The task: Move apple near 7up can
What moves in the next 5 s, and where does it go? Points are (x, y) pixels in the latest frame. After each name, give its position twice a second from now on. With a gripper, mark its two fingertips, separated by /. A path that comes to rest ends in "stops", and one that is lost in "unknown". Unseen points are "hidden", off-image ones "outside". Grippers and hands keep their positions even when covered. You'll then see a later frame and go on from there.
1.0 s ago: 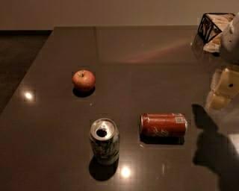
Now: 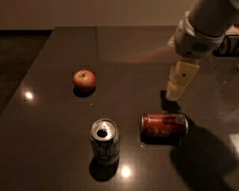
red apple: (84, 81) (84, 81) (84, 81) (84, 81) (84, 81) (86, 81) (92, 82) (99, 82) (108, 86) (111, 96) (108, 104)
robot gripper: (172, 99)/(172, 78) (140, 94)/(141, 74) (115, 96)/(117, 75) (94, 99)/(98, 78) (83, 101)/(88, 79) (79, 100)/(84, 78) (88, 98)/(89, 77) (97, 96)/(93, 76) (109, 100)/(98, 79) (117, 110)/(97, 89) (118, 120)/(93, 100)

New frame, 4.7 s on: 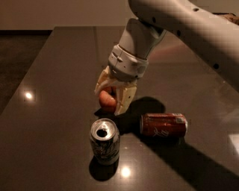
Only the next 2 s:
red apple: (111, 99) (107, 107) (105, 112) (103, 114) (102, 115)
robot gripper: (118, 114)/(96, 93) (118, 122)/(92, 104) (118, 127)/(89, 111) (117, 129)/(87, 115) (116, 128)/(85, 116)

